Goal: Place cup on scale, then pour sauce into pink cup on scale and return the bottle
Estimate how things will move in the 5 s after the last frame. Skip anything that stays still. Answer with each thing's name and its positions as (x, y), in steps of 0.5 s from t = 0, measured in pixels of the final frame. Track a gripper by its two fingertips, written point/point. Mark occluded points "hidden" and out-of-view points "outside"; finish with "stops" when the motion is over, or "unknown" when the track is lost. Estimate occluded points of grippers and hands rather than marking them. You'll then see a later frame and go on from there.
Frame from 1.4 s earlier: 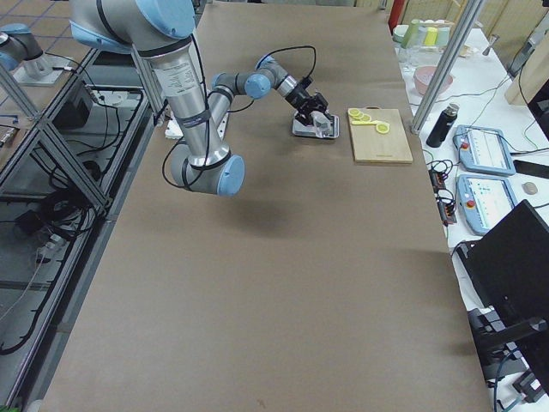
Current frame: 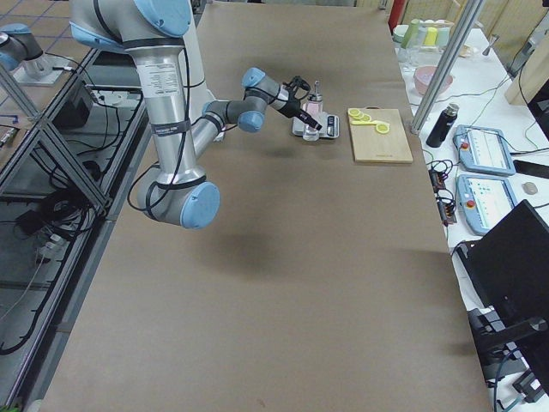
clear glass sauce bottle: (312, 118) (314, 131) (316, 143) (315, 144) (313, 148) (311, 152) (310, 154) stops
robot's right gripper: (313, 124)/(321, 129) (316, 139)/(323, 147) (317, 145)/(324, 154) (316, 145)/(323, 154) (313, 146)/(319, 156) (311, 151)/(318, 161) (311, 154)/(318, 165) (311, 152)/(318, 163) (309, 149)/(318, 163) (308, 153)/(317, 168) (304, 154)/(313, 168)

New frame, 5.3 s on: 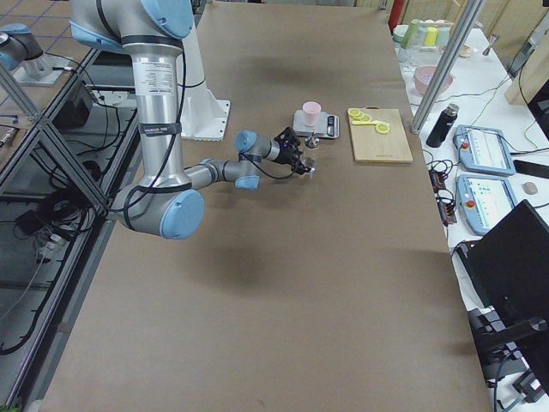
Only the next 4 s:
robot's left gripper: outside outside outside outside outside outside outside outside outside/(307, 1)
robot's right gripper: (302, 155)/(310, 170) (297, 157)/(305, 172) (290, 167)/(299, 182) (302, 175)/(310, 191) (330, 186)/(337, 206) (350, 202)/(356, 224) (356, 213)/(358, 239) (355, 233)/(357, 261) (336, 251)/(339, 280)

